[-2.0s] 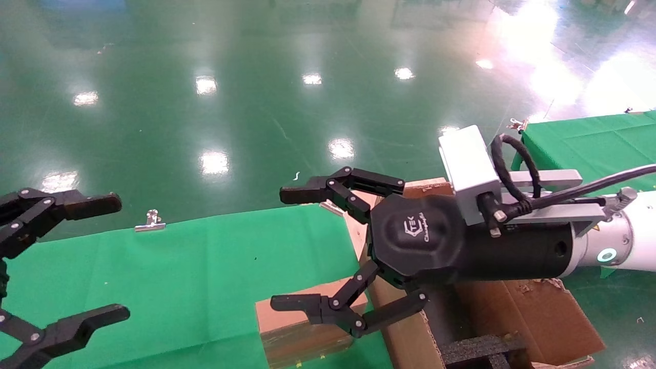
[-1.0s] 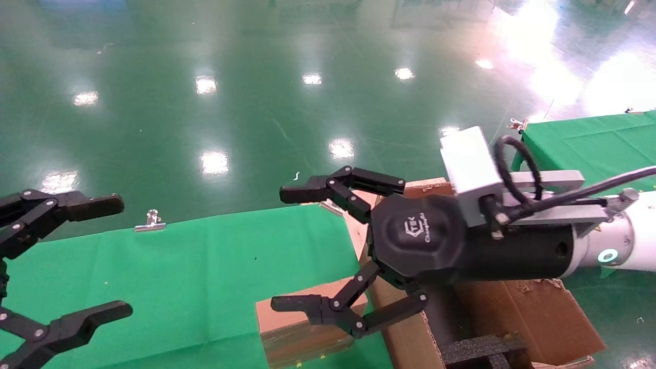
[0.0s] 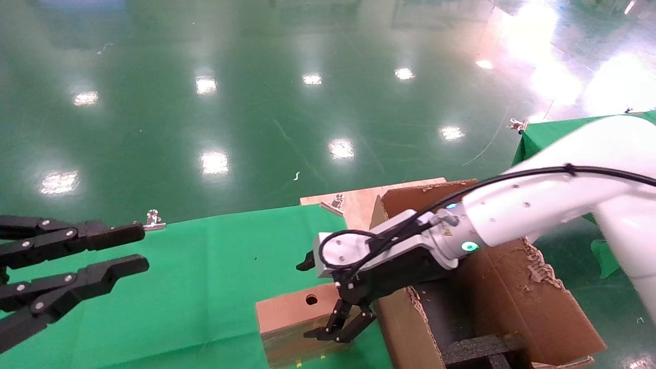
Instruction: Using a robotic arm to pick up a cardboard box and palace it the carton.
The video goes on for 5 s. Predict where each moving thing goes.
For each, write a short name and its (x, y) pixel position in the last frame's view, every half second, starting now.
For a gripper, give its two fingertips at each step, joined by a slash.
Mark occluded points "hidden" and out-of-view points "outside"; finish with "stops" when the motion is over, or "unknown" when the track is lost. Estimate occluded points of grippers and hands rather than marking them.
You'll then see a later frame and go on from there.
small cardboard box: (310, 325) (310, 325) (310, 325) (310, 326) (310, 328) (306, 270) (327, 205) (404, 177) (501, 208) (515, 236) (519, 240)
robot's left gripper: (60, 292)/(58, 248) (64, 274)/(63, 263) (64, 271)/(64, 265) (62, 285)/(60, 253) (52, 310)/(48, 236) (38, 330)/(35, 227) stops
robot's right gripper: (308, 333)/(302, 279) (322, 336)/(309, 287) (329, 338)/(313, 291) (326, 336)/(312, 294) (320, 329)/(312, 303) (313, 286)/(309, 273) (328, 190)/(326, 178) (406, 159)/(405, 148) (514, 195)/(516, 185) (532, 224)/(534, 214) (529, 225)/(531, 216)

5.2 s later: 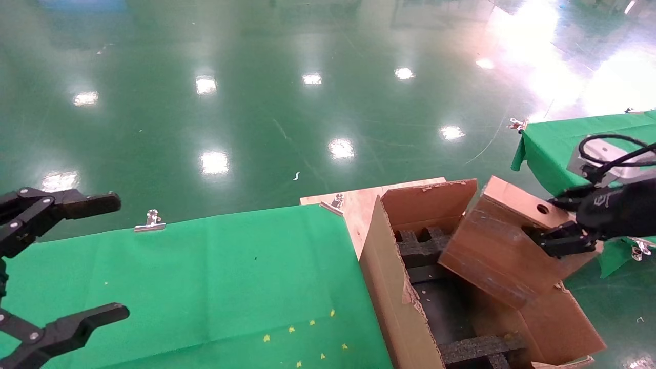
small cardboard box: (521, 242) (528, 259) (527, 262) (524, 264) (520, 267) (511, 271) (503, 275) (497, 279) (495, 286) (493, 290) (491, 293)
robot's right gripper: (529, 229)/(532, 221) (534, 244)/(540, 240) (528, 256)/(535, 254) (531, 251)/(539, 249) (526, 250)/(533, 249) (516, 256)/(523, 255) (509, 261)/(516, 259) (499, 265)/(505, 264) (496, 278)/(502, 277) (490, 288)/(496, 286) (485, 292)/(491, 291)

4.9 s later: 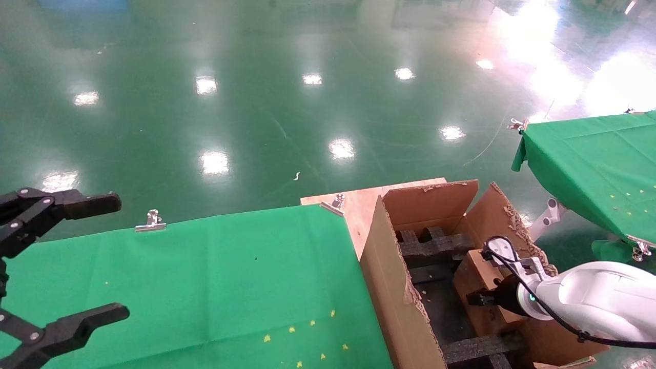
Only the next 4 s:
small cardboard box: (491, 293) (487, 296) (477, 300) stops
robot's right gripper: (486, 292)/(491, 290) (482, 289)/(492, 287) (469, 269)/(490, 262) (423, 194)/(452, 180) (392, 128)/(426, 109) (397, 129)/(430, 110) (391, 159)/(423, 142) (352, 206)/(378, 184) (298, 247)/(317, 206)

